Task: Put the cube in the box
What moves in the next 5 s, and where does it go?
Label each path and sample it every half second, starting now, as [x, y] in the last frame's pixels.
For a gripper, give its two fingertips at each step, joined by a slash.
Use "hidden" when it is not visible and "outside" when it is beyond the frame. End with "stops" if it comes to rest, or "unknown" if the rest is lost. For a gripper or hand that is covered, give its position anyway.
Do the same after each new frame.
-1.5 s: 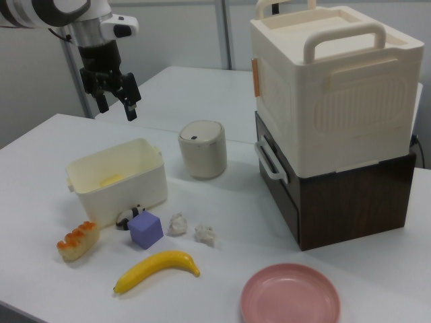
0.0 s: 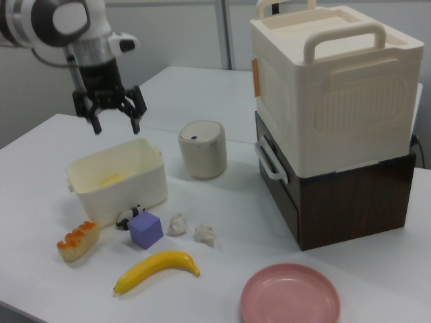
purple cube: [145, 229] [145, 229] [145, 229] [145, 229] [145, 229] [145, 229] [145, 229] [146, 229] [147, 223] [148, 185] [144, 152]
gripper: [136, 133]/[101, 134] [156, 169]/[120, 182] [162, 186]/[131, 202] [154, 198]/[123, 213] [152, 197]/[121, 212] [156, 206]/[127, 221] [159, 212]/[130, 227] [159, 219]/[133, 233] [155, 222]/[139, 231] [163, 184]/[146, 194] [153, 142]/[135, 150]

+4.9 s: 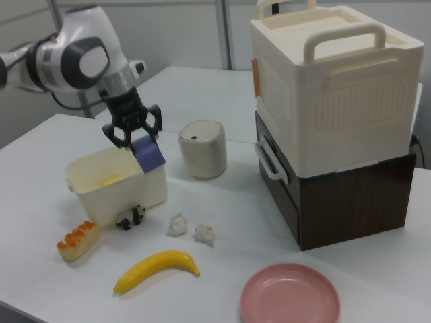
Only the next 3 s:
purple cube: [148, 154] [125, 144] [131, 159] [138, 175] [139, 179] stops
gripper: [155, 147]/[137, 155] [129, 137]/[111, 145] [123, 140]/[96, 153] [125, 135]/[94, 149] [132, 118]/[96, 122] [133, 119]/[106, 114] [135, 122]/[110, 114]

